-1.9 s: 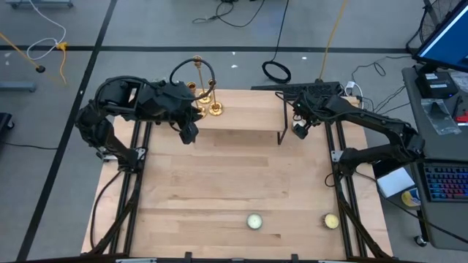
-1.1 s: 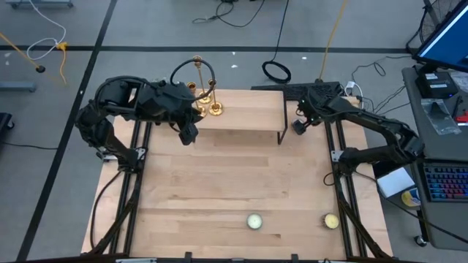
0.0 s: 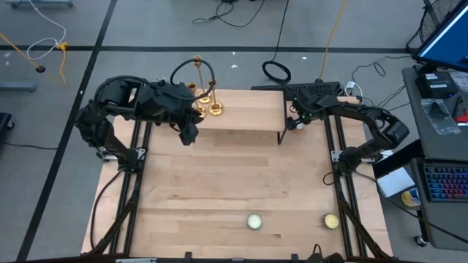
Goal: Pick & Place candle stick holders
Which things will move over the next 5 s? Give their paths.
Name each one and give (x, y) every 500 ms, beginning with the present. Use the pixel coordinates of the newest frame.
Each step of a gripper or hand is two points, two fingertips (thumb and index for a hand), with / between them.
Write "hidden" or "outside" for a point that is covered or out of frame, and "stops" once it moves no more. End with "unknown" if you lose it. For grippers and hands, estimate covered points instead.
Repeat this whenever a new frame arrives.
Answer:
robot's left gripper: (202, 114)/(204, 119) (202, 114)/(204, 118) (202, 114)/(204, 118) (202, 116)/(205, 120) (203, 116)/(205, 120) (203, 119)/(205, 123) (203, 120)/(205, 125) (201, 121)/(202, 126) (210, 129)/(210, 134) (201, 139)/(201, 143) (188, 146)/(188, 150)
robot's right gripper: (290, 124)/(305, 119) (291, 122)/(305, 116) (291, 127)/(305, 122) (289, 124)/(303, 120) (290, 124)/(303, 120) (293, 124)/(303, 121) (296, 120)/(307, 118) (301, 112)/(312, 112) (303, 107)/(314, 107) (301, 100)/(311, 100) (281, 91)/(292, 88)

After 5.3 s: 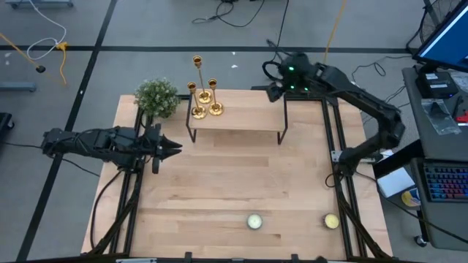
robot's right gripper: (268, 88)/(279, 82) (252, 94)/(261, 87) (249, 97)/(258, 90) (246, 99)/(255, 91) (246, 101)/(254, 92) (245, 103)/(253, 93) (243, 103)/(253, 92) (257, 102)/(268, 90) (290, 135)/(304, 127) (316, 185)/(332, 177) (314, 205)/(330, 199)

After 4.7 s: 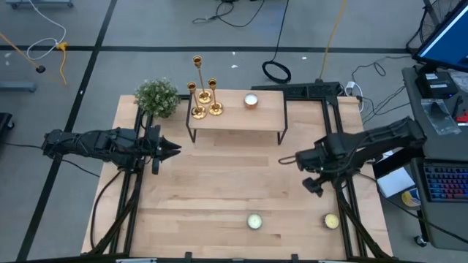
dark tin with yellow candle: (331, 221) (331, 221) (331, 221) (331, 221) (331, 221) (331, 221) (331, 221) (331, 221) (329, 219) (319, 214) (308, 204)
robot's right gripper: (321, 196)/(337, 188) (314, 210)/(331, 203) (321, 215)/(338, 209) (323, 221)/(341, 216) (322, 220)/(340, 217) (324, 221)/(342, 218) (322, 224)/(339, 220) (324, 225)/(339, 222) (322, 224)/(336, 221) (310, 216)/(324, 213) (298, 204)/(310, 201)

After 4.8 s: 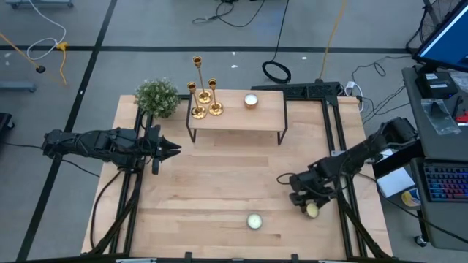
dark tin with yellow candle: (312, 210) (302, 196) (294, 186) hidden hidden hidden hidden hidden hidden hidden hidden
robot's right gripper: (303, 209)/(316, 207) (289, 193)/(301, 191) (287, 183)/(298, 179) (287, 175)/(298, 169) (277, 155)/(287, 148) (269, 129)/(279, 121) (270, 110)/(277, 99) (269, 107)/(274, 95) stops

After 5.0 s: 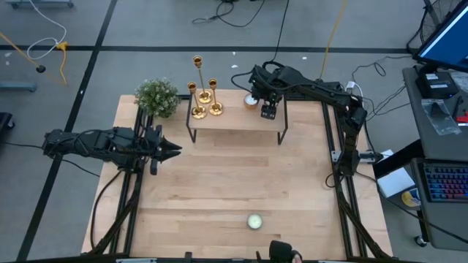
human hand: (293, 262)/(297, 256) outside outside outside outside outside (307, 260)/(309, 248) (306, 259)/(311, 245) (304, 256)/(308, 241) (302, 251)/(306, 236) (301, 248)/(305, 234)
robot's right gripper: (267, 109)/(270, 96) (266, 109)/(269, 96) (266, 109)/(269, 95) (267, 111)/(268, 93) (268, 106)/(269, 88) (262, 84)/(270, 65) (270, 76)/(279, 58) (269, 76)/(277, 58) (272, 83)/(278, 68) (274, 80)/(278, 72) (274, 84)/(277, 77)

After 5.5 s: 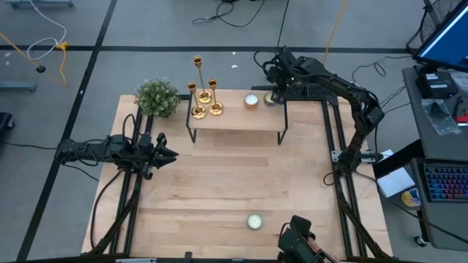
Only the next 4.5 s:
robot's left gripper: (178, 156)/(177, 159) (178, 156)/(177, 159) (178, 156)/(177, 160) (179, 156)/(177, 160) (177, 162)/(175, 166) (177, 167)/(174, 171) stops
robot's right gripper: (274, 91)/(277, 84) (272, 92)/(274, 86) (273, 90)/(276, 83) (277, 101)/(280, 93) (271, 174)/(271, 164) (267, 201)/(267, 192) (264, 215)/(260, 206) (261, 227)/(251, 213) (259, 227)/(248, 213) (259, 231)/(247, 217)

